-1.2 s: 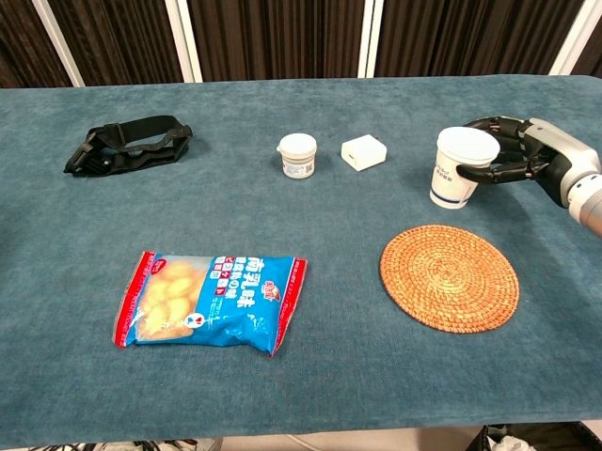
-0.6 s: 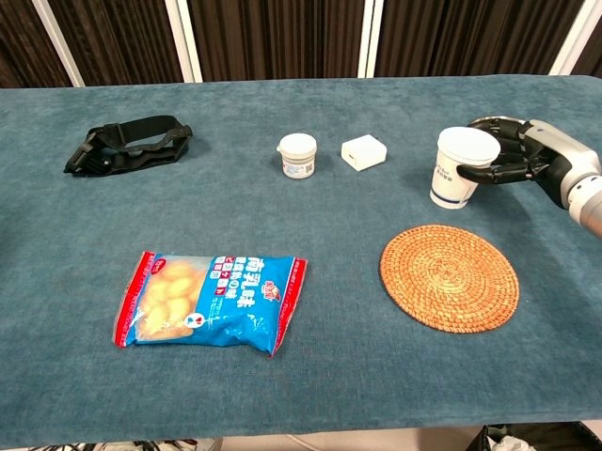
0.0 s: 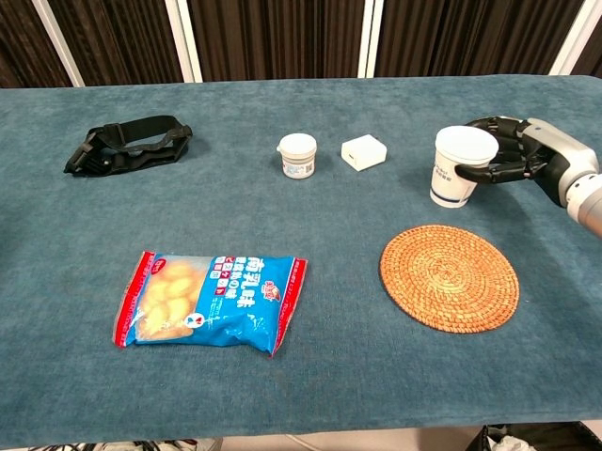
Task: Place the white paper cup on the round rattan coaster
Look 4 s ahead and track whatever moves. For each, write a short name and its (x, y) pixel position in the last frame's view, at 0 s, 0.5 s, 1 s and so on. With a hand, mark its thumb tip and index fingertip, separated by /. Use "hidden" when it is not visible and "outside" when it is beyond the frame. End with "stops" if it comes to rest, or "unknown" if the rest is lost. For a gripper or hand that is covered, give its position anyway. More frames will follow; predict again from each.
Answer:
white paper cup: (461, 165) (463, 151) (482, 144) (505, 213) (486, 230) (478, 236) stops
black five-fingered robot hand: (456, 169)/(459, 130) (458, 157)/(461, 114) (482, 153)/(472, 101) (512, 226)/(488, 165) (492, 244)/(469, 184) (484, 254)/(462, 187) (495, 260)/(469, 171) (515, 256)/(483, 150) outside

